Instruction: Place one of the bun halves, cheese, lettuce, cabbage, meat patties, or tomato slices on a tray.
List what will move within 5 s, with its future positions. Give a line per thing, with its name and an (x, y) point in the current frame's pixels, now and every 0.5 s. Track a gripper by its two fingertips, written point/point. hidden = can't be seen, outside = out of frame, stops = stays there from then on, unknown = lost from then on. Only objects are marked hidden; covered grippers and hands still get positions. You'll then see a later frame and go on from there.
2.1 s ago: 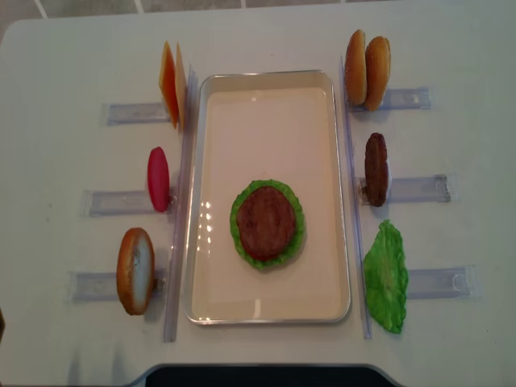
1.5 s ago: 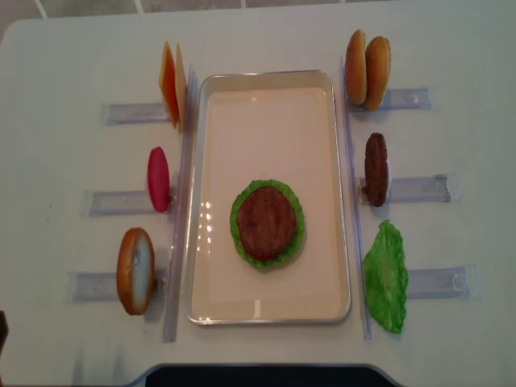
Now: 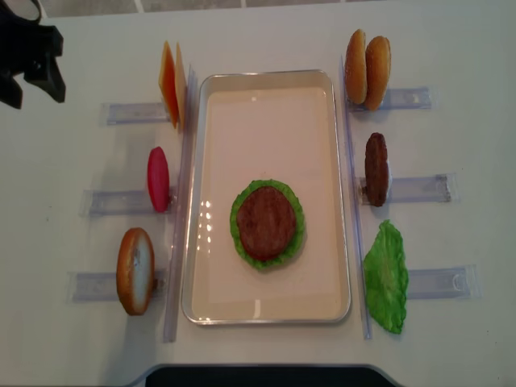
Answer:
black robot gripper: (19, 108)/(62, 102) (36, 102)/(76, 95) (40, 93)/(79, 87) (61, 73)/(98, 68) (94, 61)/(130, 54) (127, 48)/(161, 40) (140, 54)/(175, 47) (152, 61)/(186, 56) (163, 69)/(197, 65) (168, 78)/(201, 76) (176, 81)/(198, 81)

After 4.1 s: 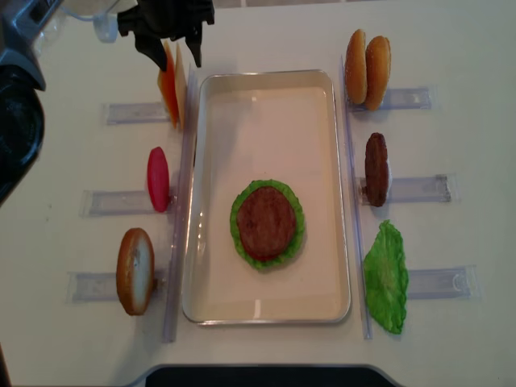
orange cheese slice: (181, 86) (181, 86) (182, 86) (185, 85) (213, 63) (235, 116) (261, 182) (275, 201) (272, 210) (267, 211) (265, 215)
black robot gripper: (164, 70)/(199, 67) (169, 80)/(201, 78) (177, 81)/(198, 81) (187, 80)/(193, 81) (204, 56)/(210, 55) (222, 112)/(228, 107) (243, 179)/(249, 174) (257, 199)/(262, 195) (255, 206)/(260, 202) (251, 207)/(256, 204) (248, 210)/(253, 208)

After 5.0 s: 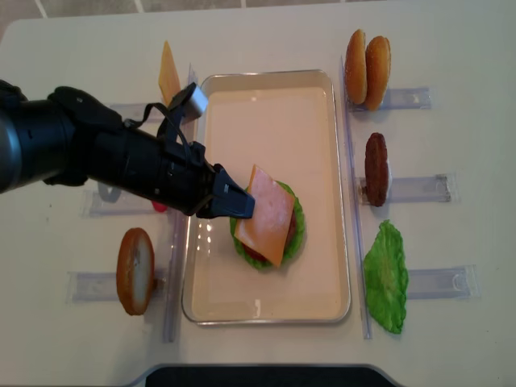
black robot gripper: (248, 210)/(253, 208) (243, 206)/(248, 202) (240, 206)/(244, 203) (235, 210)/(252, 203) (233, 199)/(253, 192) (166, 174)/(193, 169) (78, 146)/(116, 144) (25, 156)/(65, 153) (32, 230)/(61, 225) (40, 305)/(57, 297) (24, 314)/(42, 305)

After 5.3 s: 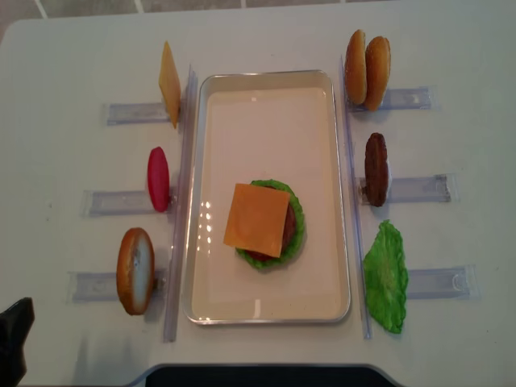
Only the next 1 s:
black robot gripper: (10, 311)/(31, 299) (0, 317)/(14, 306) (0, 318)/(13, 306)

